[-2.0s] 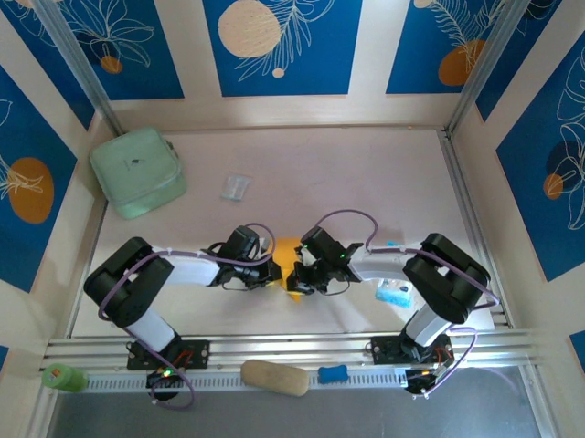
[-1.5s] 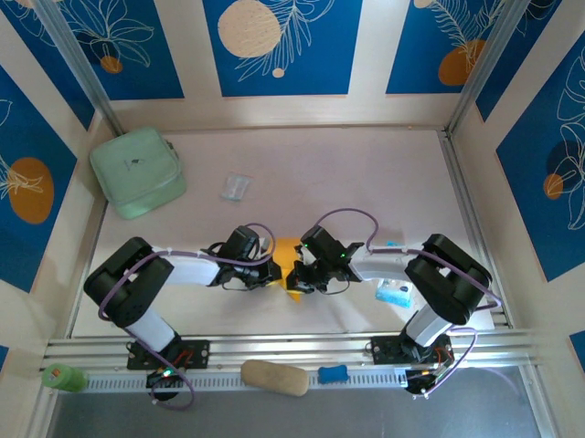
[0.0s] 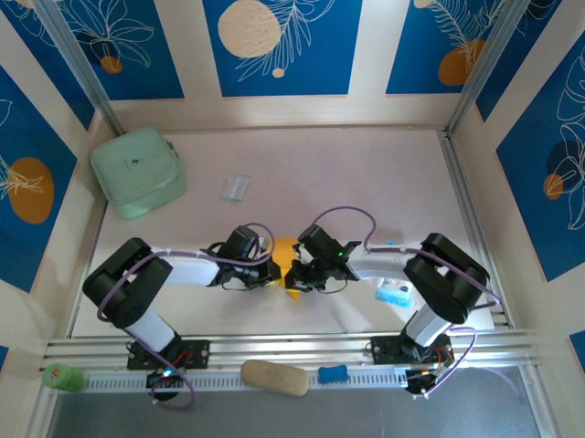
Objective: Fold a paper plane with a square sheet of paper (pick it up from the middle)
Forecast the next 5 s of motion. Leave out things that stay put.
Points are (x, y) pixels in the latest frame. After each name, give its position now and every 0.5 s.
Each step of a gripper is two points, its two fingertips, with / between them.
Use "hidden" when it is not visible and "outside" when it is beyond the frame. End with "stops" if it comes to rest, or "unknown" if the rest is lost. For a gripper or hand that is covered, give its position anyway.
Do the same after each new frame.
robot's left gripper: (280, 277)/(281, 277) (280, 271)/(283, 270) (275, 272)/(276, 271) (261, 261)/(262, 260) (257, 253)/(258, 252) (259, 251)/(264, 248) (261, 254)/(267, 250) (263, 253)/(273, 245) (273, 253)/(280, 246) (280, 249)/(280, 249) (268, 242)/(268, 242)
robot's right gripper: (287, 287)/(287, 287) (290, 293)/(290, 293) (290, 293)/(290, 293) (291, 292)/(291, 292) (292, 292)/(292, 292) (299, 267)/(308, 269) (295, 270)/(299, 270) (302, 264)/(302, 264) (304, 264)/(304, 264) (305, 264)/(310, 265) (310, 257)/(320, 258)

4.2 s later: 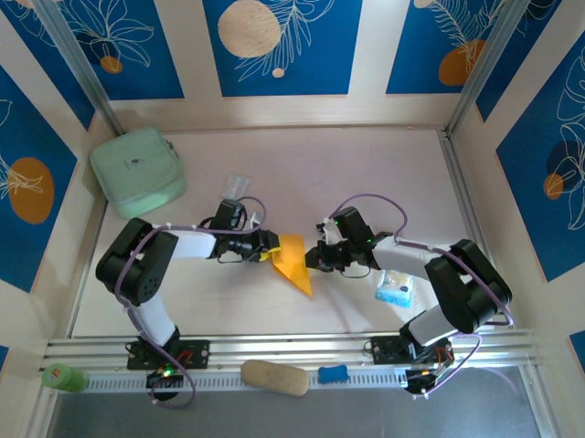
orange paper sheet: (292, 260) (288, 259) (280, 256) (278, 255) (278, 254) (278, 254) (278, 254) (277, 254) (277, 254) (274, 257) (269, 261)
robot's left gripper: (277, 253)/(282, 248) (275, 247)/(275, 247) (266, 242)/(267, 241) (271, 243)/(273, 241) (271, 243)/(272, 242) (271, 244)/(272, 243) (271, 244)/(271, 244) (271, 244)/(271, 244) (271, 244)/(271, 244) (271, 244)/(271, 244) (258, 248)/(269, 240)
robot's right gripper: (305, 264)/(305, 264) (309, 259)/(318, 261) (308, 259)/(318, 259) (296, 268)/(306, 261) (288, 276)/(296, 266) (291, 272)/(296, 267) (292, 272)/(299, 264) (295, 268)/(300, 263) (295, 270)/(297, 267) (293, 271)/(295, 270) (284, 274)/(285, 273)

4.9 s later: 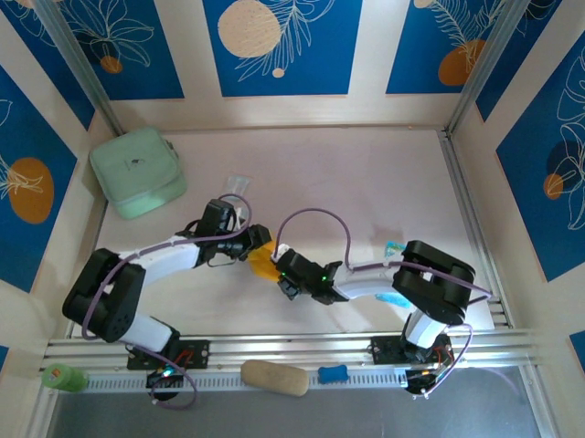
robot's left gripper: (261, 249)/(271, 240) (254, 250)/(267, 240) (256, 245)/(263, 240) (263, 248)/(263, 248) (268, 253)/(268, 253) (269, 254)/(270, 254) (272, 253)/(273, 253) (271, 254)/(272, 252) (272, 257)/(272, 256) stops

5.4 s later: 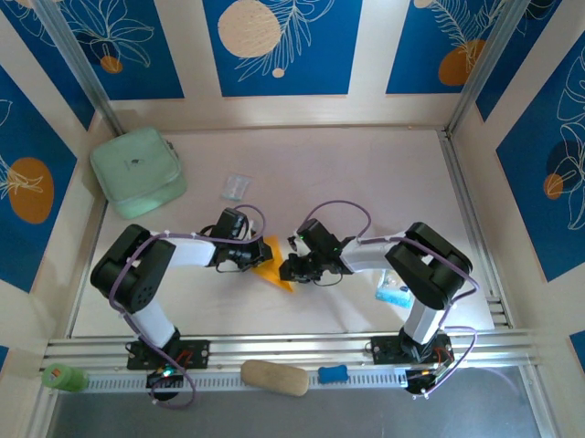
robot's left gripper: (273, 259)/(273, 259) (273, 259)/(273, 259) (273, 259)/(273, 259) (272, 261)/(272, 261) (271, 261)/(271, 261) (271, 261)/(272, 261) (271, 261)/(272, 261) (271, 261)/(272, 261) (271, 261)/(271, 261) (271, 261)/(271, 261) (261, 262)/(261, 262)
robot's right gripper: (281, 278)/(284, 278) (287, 284)/(289, 284) (287, 285)/(289, 286) (288, 291)/(290, 291) (279, 274)/(284, 275) (282, 285)/(283, 285) (283, 288)/(285, 289) (285, 292)/(287, 292) (284, 297)/(286, 297) (284, 299)/(286, 299) (281, 278)/(282, 279)

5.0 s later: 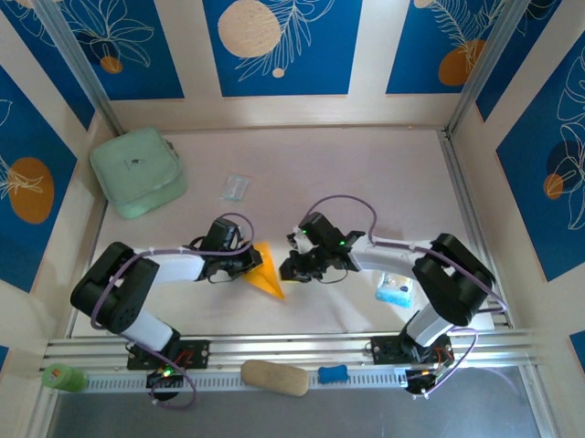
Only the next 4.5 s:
orange paper sheet: (262, 271) (262, 271) (262, 271) (263, 272) (266, 273) (277, 269) (279, 268) stops
robot's left gripper: (261, 262)/(261, 262) (261, 262)/(261, 262) (261, 262)/(261, 262) (262, 262)/(262, 262) (264, 262)/(264, 262) (277, 257)/(277, 257) stops
robot's right gripper: (281, 278)/(283, 279) (268, 280)/(269, 281) (274, 291)/(275, 291) (275, 298)/(276, 298) (286, 303)/(286, 303) (289, 278)/(289, 278) (284, 272)/(285, 272) (290, 283)/(290, 283) (287, 272)/(288, 272) (290, 276)/(291, 276)

